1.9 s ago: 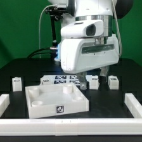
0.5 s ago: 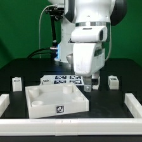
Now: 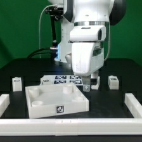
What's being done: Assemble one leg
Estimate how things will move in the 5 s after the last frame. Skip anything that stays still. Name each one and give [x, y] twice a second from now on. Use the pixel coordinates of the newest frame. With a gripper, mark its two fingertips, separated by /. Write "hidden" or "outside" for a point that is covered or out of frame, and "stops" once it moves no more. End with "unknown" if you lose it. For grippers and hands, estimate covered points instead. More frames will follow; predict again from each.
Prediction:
white square tabletop: [56, 100] [56, 100] [56, 100] [56, 100] [56, 100] [56, 100] [56, 101] [55, 102] [55, 103] [64, 103] [84, 104]
gripper: [87, 90]/[91, 85] [87, 89]/[81, 84] [84, 89]/[79, 84] [66, 86]/[62, 80] [54, 90]/[52, 83] [59, 94]/[56, 87] [59, 96]/[56, 88] [58, 93]/[57, 91] [57, 93]/[57, 92] [69, 93]/[69, 92] [84, 93]/[84, 92]

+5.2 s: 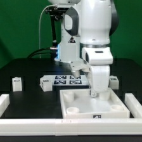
white square tabletop: [93, 105] [100, 107] [105, 107] stops
gripper: [91, 95]/[91, 94] [100, 98]/[99, 97] [105, 99]/[105, 98] [106, 101]/[104, 96] [107, 103]/[103, 94] [107, 93]/[105, 85] [107, 83]/[107, 77] [101, 81]/[114, 77] [107, 79]/[126, 77] [106, 79]/[124, 77] [104, 78]/[122, 77]

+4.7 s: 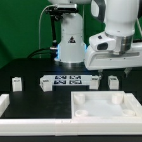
white table leg: [114, 83] [114, 83] [114, 83] [114, 83] [114, 83] [114, 83] [113, 73] [113, 64] [112, 66] [114, 67] [122, 66]
gripper: [105, 79]/[123, 77] [104, 77]/[122, 76] [106, 80]/[123, 79] [105, 82]/[122, 80] [108, 83]/[118, 82] [109, 83]/[117, 82] [109, 71]/[117, 71] [109, 64]/[117, 63] [108, 66]/[117, 65] [111, 66]/[119, 65] [116, 65]/[126, 64]

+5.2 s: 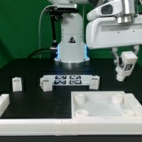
white table leg: [126, 65] [129, 69] [132, 75] [131, 81] [129, 88] [131, 93] [131, 97] [130, 99] [128, 100] stops
gripper: [122, 65]/[131, 63] [123, 66]/[132, 65] [129, 76]/[139, 75] [126, 79]/[136, 78] [122, 88]/[132, 87] [125, 91]/[135, 90] [124, 95]/[134, 94] [122, 97]/[132, 96] [124, 98]/[134, 97] [118, 99]/[139, 97] [117, 99]/[140, 97]

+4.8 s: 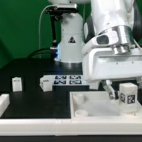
gripper: [117, 99]/[140, 97] [116, 93]/[139, 91] [120, 94]/outside [121, 95]/outside [125, 95]/[138, 91] [124, 95]/[135, 92] [126, 92]/[139, 95] [126, 92]/[141, 96] [117, 93]/outside [119, 97]/[140, 92] [124, 96]/[136, 93]

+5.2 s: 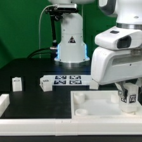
gripper: [125, 96]/[135, 94] [125, 95]/[138, 96] [125, 94]/[137, 97] [118, 95]/outside [119, 97]/outside [121, 100]/[137, 93] [125, 98]/[133, 95] [125, 97]/[138, 98] [124, 96]/[137, 100] [118, 96]/outside [117, 98]/[141, 96]

